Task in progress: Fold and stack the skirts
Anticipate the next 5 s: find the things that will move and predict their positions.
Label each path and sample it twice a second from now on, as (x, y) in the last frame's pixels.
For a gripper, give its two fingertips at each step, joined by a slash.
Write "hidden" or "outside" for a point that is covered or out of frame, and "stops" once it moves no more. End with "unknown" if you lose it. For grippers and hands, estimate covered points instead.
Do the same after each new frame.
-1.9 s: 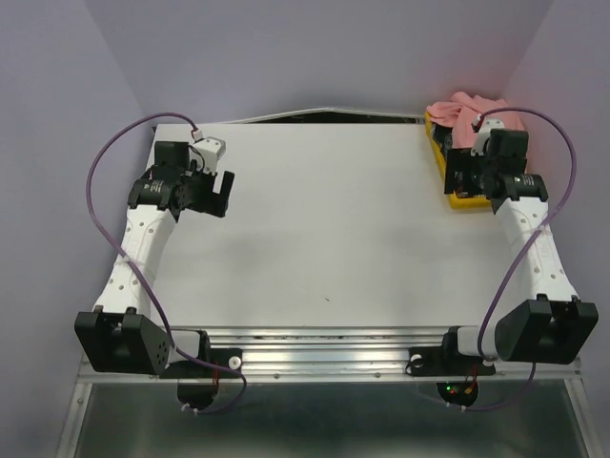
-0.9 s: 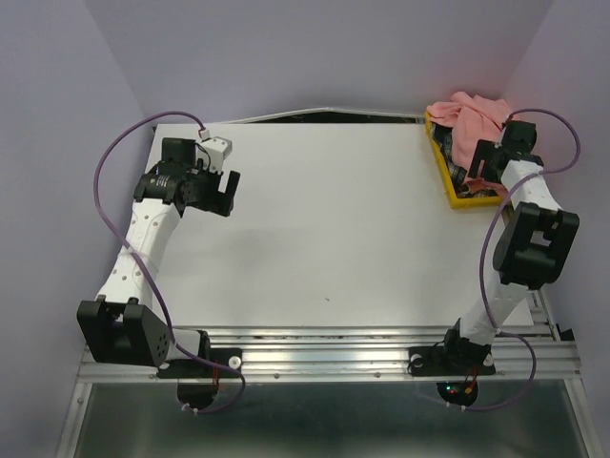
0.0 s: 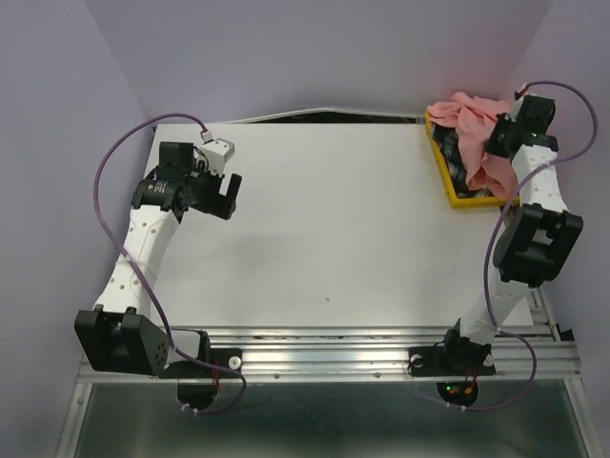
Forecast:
pink pleated skirt: (482, 140) (461, 130) (370, 184) (321, 217) (324, 217) (325, 218) (325, 218) (326, 217) (340, 229) (342, 210) (322, 141)
robot's left gripper: (206, 195)/(235, 207) (216, 172)/(245, 185) (211, 159)/(242, 176) (228, 204)/(247, 226) (265, 234)/(266, 262) (280, 230)/(272, 251) (288, 247)/(280, 257) (291, 238)/(291, 238) (283, 215)/(283, 215) (274, 179)/(274, 179) (265, 117)/(265, 117)
robot's right gripper: (488, 145)/(488, 145) (481, 60)/(482, 60) (373, 96)/(374, 96) (374, 222)/(374, 222) (382, 226)/(383, 226) (382, 233)/(382, 233) (381, 231)/(381, 231) (382, 225)/(383, 225) (406, 186)/(406, 186) (393, 148)/(393, 148) (384, 92)/(384, 92)

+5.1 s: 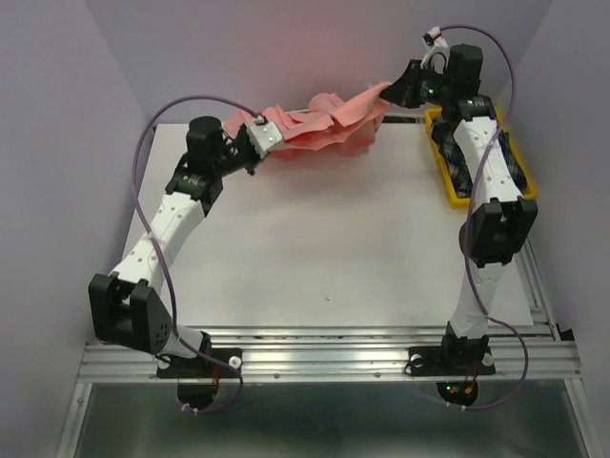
pink pleated skirt: (317, 125) (311, 185) (305, 226) (309, 227) (311, 226) (311, 225) (311, 224) (311, 225) (305, 212) (256, 210) (198, 243)
robot's left gripper: (277, 146)/(277, 146) (298, 247)/(298, 247) (285, 228)/(296, 242) (295, 230)/(310, 242) (284, 238)/(301, 244) (282, 259)/(299, 258) (286, 263)/(300, 259) (294, 260)/(297, 259) (264, 194)/(264, 194) (192, 172)/(192, 172) (224, 203)/(224, 203)
robot's right gripper: (382, 93)/(382, 93) (317, 190)/(317, 190) (309, 204)/(325, 196) (349, 226)/(360, 226) (344, 247)/(357, 248) (345, 259)/(347, 259) (345, 261)/(345, 261) (346, 261)/(346, 261) (368, 214)/(368, 214) (390, 172)/(390, 172) (334, 229)/(342, 233)

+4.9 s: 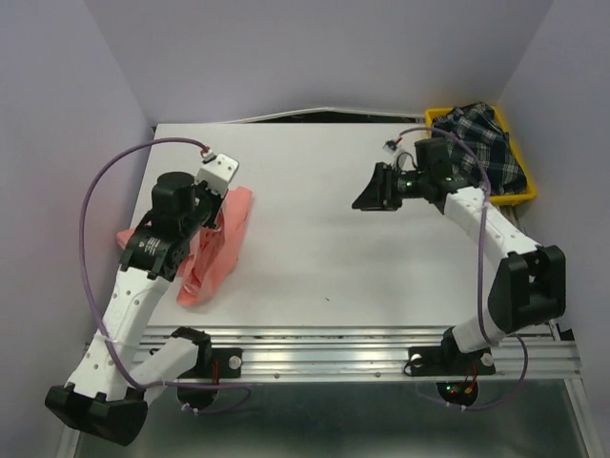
pink pleated skirt: (195, 244) (210, 240) (230, 230) (234, 232) (233, 232) (233, 232) (233, 232) (259, 220) (302, 177) (311, 80) (307, 168)
robot's left gripper: (215, 197)/(215, 197) (232, 190)/(232, 190) (232, 175)/(232, 175) (227, 215)/(227, 215) (223, 238)/(223, 238) (224, 252)/(224, 252) (222, 251)/(222, 251) (222, 234)/(222, 234) (228, 167)/(228, 167) (228, 57)/(228, 57) (240, 222)/(247, 232)
robot's right gripper: (351, 206)/(359, 208) (283, 266)/(291, 272) (270, 255)/(281, 268) (286, 251)/(296, 266) (290, 244)/(299, 260) (284, 254)/(295, 263) (290, 267)/(290, 267) (347, 193)/(347, 193) (354, 136)/(354, 136) (376, 49)/(376, 49) (368, 217)/(371, 219)

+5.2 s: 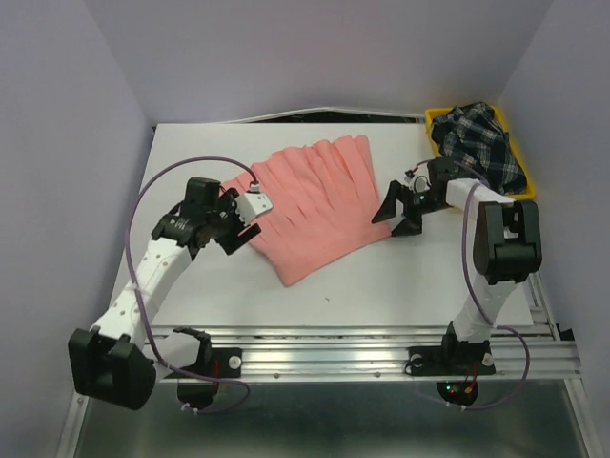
robot's left gripper: (232, 217)/(245, 239) (246, 224)/(256, 241) (270, 249)/(265, 272) (288, 265)/(280, 275) (273, 226)/(273, 226) (270, 263)/(266, 272) (265, 251)/(260, 273) (275, 269)/(265, 286) (266, 270)/(266, 271) (263, 255)/(258, 268) (262, 264)/(253, 278)
robot's right gripper: (372, 222)/(390, 234) (372, 203)/(388, 204) (379, 224)/(384, 224) (376, 222)/(376, 222) (382, 214)/(382, 214) (379, 234)/(379, 234) (384, 236)/(384, 236) (376, 240)/(392, 239) (408, 251)/(412, 228) (385, 251)/(384, 229) (367, 258)/(365, 248)

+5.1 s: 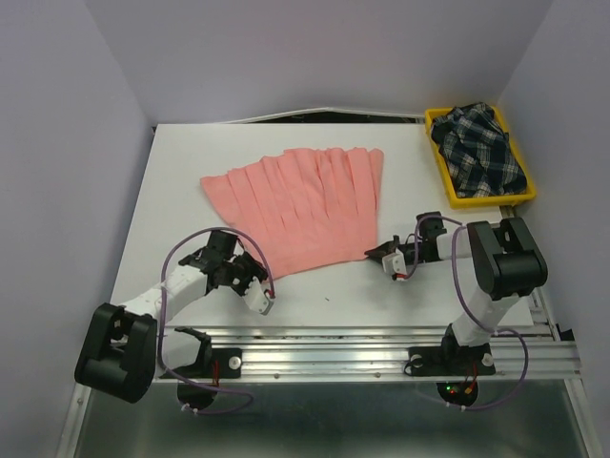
pink pleated skirt: (302, 206) (305, 203) (318, 190) (347, 242) (342, 258) (341, 249) stops
robot's left gripper: (261, 265)/(254, 278) (268, 251)/(268, 251) (273, 199)/(273, 200) (256, 210)/(256, 210) (252, 178)/(269, 181) (238, 178)/(254, 187) (266, 186)/(276, 200) (294, 165)/(297, 183) (294, 176)/(295, 194) (302, 181)/(302, 199) (304, 192)/(304, 192)
robot's right gripper: (364, 255)/(364, 254) (367, 242)/(367, 242) (391, 155)/(391, 155) (434, 145)/(434, 145) (372, 160)/(393, 143) (390, 178)/(401, 169) (385, 205)/(391, 201) (368, 164)/(381, 159) (361, 173)/(371, 170) (364, 174)/(364, 174) (363, 173)/(363, 173)

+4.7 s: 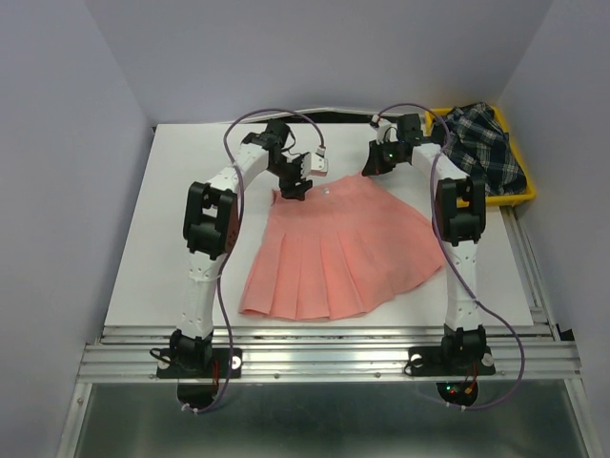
robot's left gripper: (305, 184)/(305, 200) (299, 192)/(299, 200) (303, 192)/(302, 203) (294, 188)/(294, 202) (279, 175)/(285, 186) (273, 197)/(280, 203) (276, 188)/(283, 194) (276, 190)/(283, 196) (281, 197)/(284, 200) (266, 196)/(266, 196) (254, 188)/(265, 191)
robot's right gripper: (362, 174)/(362, 174) (363, 172)/(363, 172) (363, 175)/(363, 175) (363, 173)/(373, 168) (364, 173)/(374, 164) (365, 179)/(368, 176) (365, 176)/(365, 176) (364, 176)/(364, 176) (364, 176)/(364, 176) (370, 176)/(370, 176) (362, 170)/(375, 166)

